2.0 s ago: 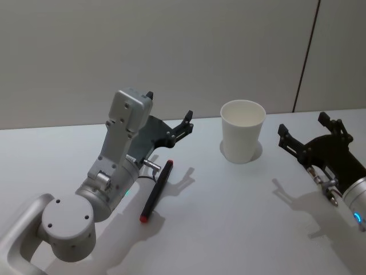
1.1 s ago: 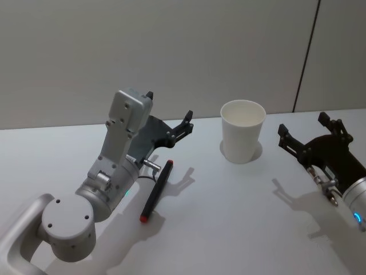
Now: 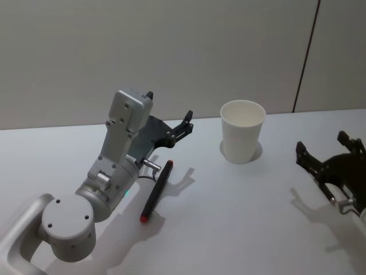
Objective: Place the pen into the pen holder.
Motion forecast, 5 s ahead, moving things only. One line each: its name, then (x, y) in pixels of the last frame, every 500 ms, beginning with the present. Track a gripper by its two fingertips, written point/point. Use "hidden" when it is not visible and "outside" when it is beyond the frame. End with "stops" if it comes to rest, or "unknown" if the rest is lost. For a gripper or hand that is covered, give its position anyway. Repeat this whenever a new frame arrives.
black and silver ballpoint pen: (316, 179) (316, 179) (316, 179) (316, 179) (316, 179) (316, 179) (316, 179) (317, 177) (318, 175) (319, 173) (317, 146)
robot's right gripper: (300, 145)/(340, 134) (314, 154)/(356, 145) (307, 158)/(346, 148) (301, 162)/(340, 154) (301, 168)/(340, 163) (299, 171)/(337, 166) (299, 172)/(335, 167) (306, 171)/(327, 168) (315, 171)/(320, 170) (313, 165)/(319, 164) (312, 141)/(318, 140)

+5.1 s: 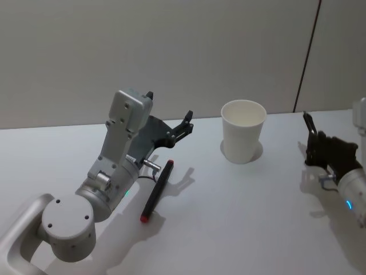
black and silver ballpoint pen: (316, 141) (312, 104) (292, 72) (268, 61) (251, 65) (238, 67) (231, 72) (227, 76) (230, 107) (235, 118) (233, 120)
robot's right gripper: (312, 134)/(317, 133) (307, 99)/(313, 97) (286, 64)/(292, 62) (262, 60)/(267, 57) (247, 61)/(252, 59) (233, 65)/(238, 62) (227, 70)/(232, 67) (222, 75)/(227, 73) (214, 79)/(230, 70) (207, 85)/(237, 66) (220, 79)/(255, 60)

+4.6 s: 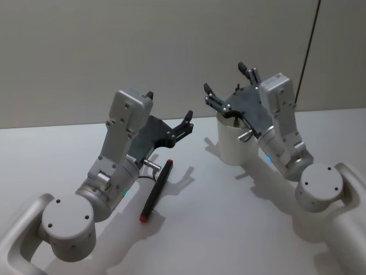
robot's left gripper: (152, 97)/(188, 115) (152, 97)/(188, 115) (152, 97)/(188, 115) (152, 96)/(188, 115) (152, 97)/(188, 115) (152, 97)/(188, 115) (152, 99)/(188, 117) (148, 115)/(185, 133) (141, 138)/(179, 156) (137, 163)/(174, 180) (137, 183)/(174, 198)
robot's right gripper: (206, 85)/(239, 65) (225, 78)/(260, 60) (253, 89)/(291, 74) (262, 96)/(301, 82) (277, 113)/(315, 101) (281, 127)/(320, 115) stops

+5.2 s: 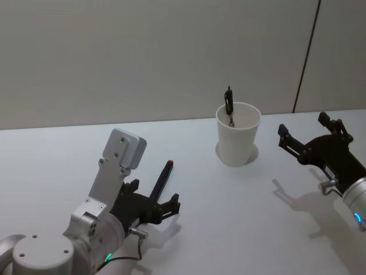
black marker with red ends: (157, 191) (157, 191) (157, 191) (157, 191) (157, 191) (157, 191) (156, 191) (156, 191) (152, 171) (148, 146) (147, 120)
robot's left gripper: (138, 186)/(175, 201) (142, 188)/(178, 202) (142, 190)/(178, 202) (139, 195)/(175, 205) (136, 197)/(172, 205) (136, 197)/(168, 204) (144, 199)/(159, 202) (148, 201)/(155, 202) (146, 193)/(153, 194) (137, 165)/(144, 165) (142, 133)/(149, 134)

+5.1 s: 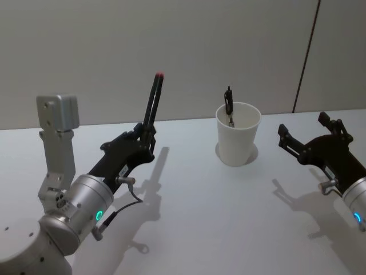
black marker with red ends: (150, 115) (178, 103) (205, 102) (220, 102) (235, 102) (245, 102) (254, 102) (257, 103) stops
robot's left gripper: (145, 130)/(152, 130) (171, 118)/(178, 119) (204, 124)/(210, 126) (216, 125)/(222, 128) (222, 119)/(228, 122) (231, 118)/(237, 123) (239, 120)/(246, 124) (242, 120)/(248, 125) stops
robot's right gripper: (281, 127)/(320, 115) (281, 127)/(320, 115) (281, 127)/(320, 115) (281, 127)/(320, 115) (281, 127)/(320, 115) (281, 127)/(320, 115) (281, 127)/(320, 115) (281, 127)/(319, 114) (281, 122)/(318, 109) (296, 121)/(326, 112) (308, 105)/(328, 108)

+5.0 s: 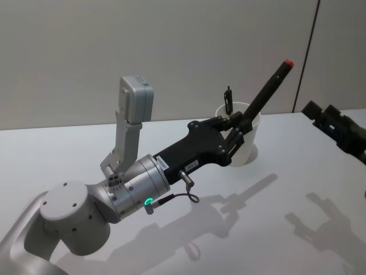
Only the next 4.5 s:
robot's left gripper: (243, 120)/(249, 125) (243, 120)/(249, 125) (243, 120)/(249, 125) (243, 120)/(249, 125) (243, 120)/(249, 125) (243, 120)/(249, 125) (243, 120)/(249, 125) (240, 116)/(255, 127) (233, 111)/(263, 133) (232, 111)/(263, 134)
robot's right gripper: (308, 105)/(328, 108) (291, 96)/(309, 105) (271, 92)/(288, 101) (256, 87)/(275, 97) (250, 85)/(267, 94) (252, 87)/(261, 91) (255, 89)/(259, 91) (255, 89)/(259, 91) (255, 89)/(259, 91) (262, 86)/(266, 87)

